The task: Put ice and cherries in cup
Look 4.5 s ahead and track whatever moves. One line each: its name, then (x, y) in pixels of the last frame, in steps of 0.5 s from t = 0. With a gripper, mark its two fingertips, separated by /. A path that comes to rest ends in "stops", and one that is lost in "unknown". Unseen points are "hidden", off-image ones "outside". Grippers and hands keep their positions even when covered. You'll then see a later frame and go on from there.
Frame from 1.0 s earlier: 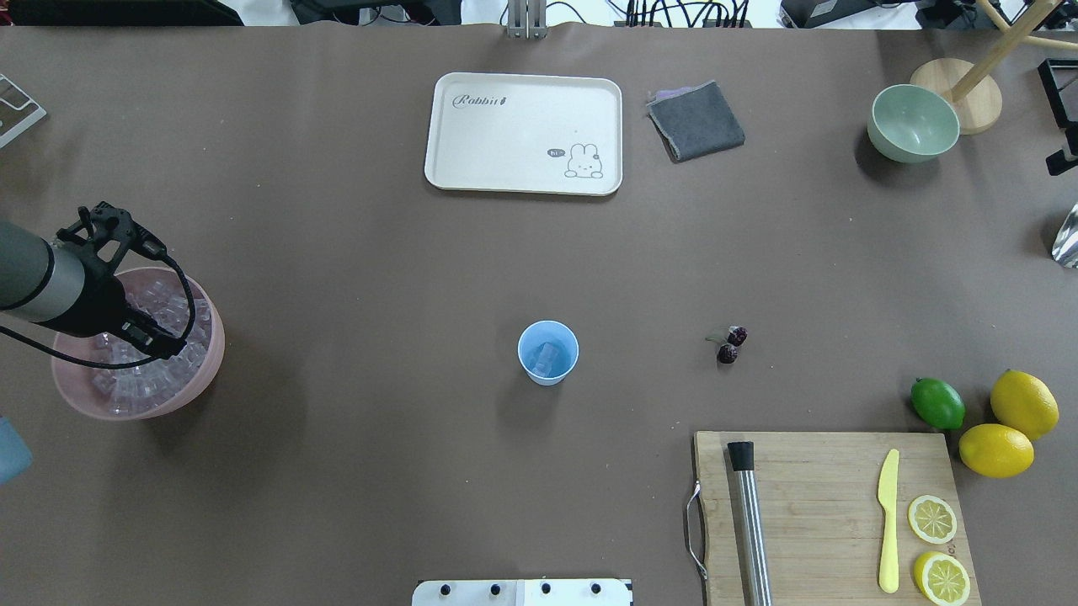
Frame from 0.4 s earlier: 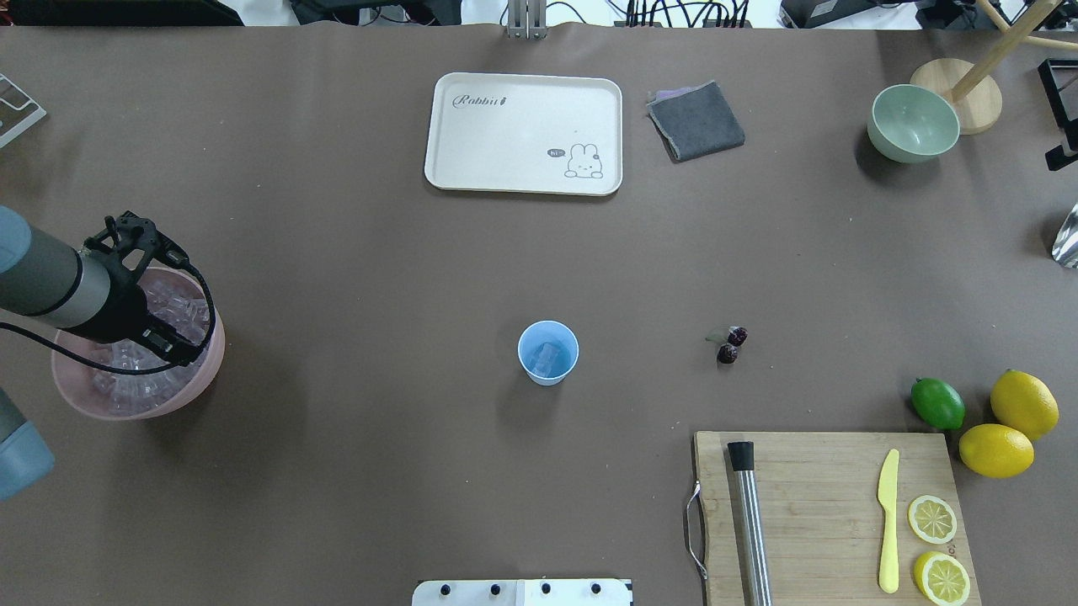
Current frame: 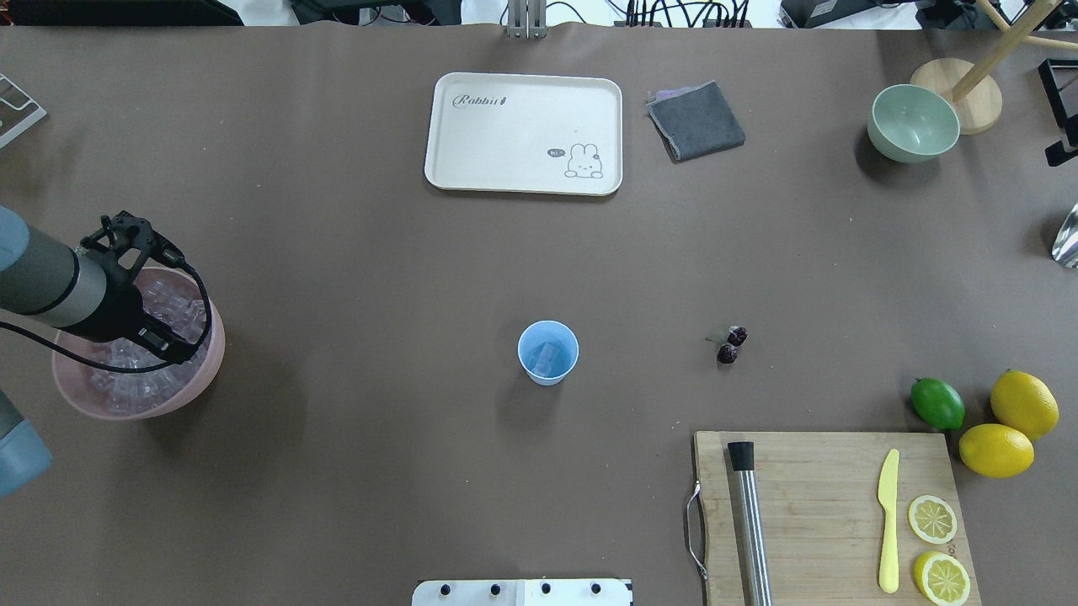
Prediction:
robot's left gripper: (161, 330)/(193, 354) (170, 331)/(176, 336) (170, 332)/(176, 336) (168, 331)/(178, 338) (148, 318)/(190, 347) stops
robot's right gripper: (1055, 161)/outside (1054, 158)/outside (1051, 150)/outside (1051, 145)/outside (1055, 143)/outside (1068, 145)/outside outside outside outside outside

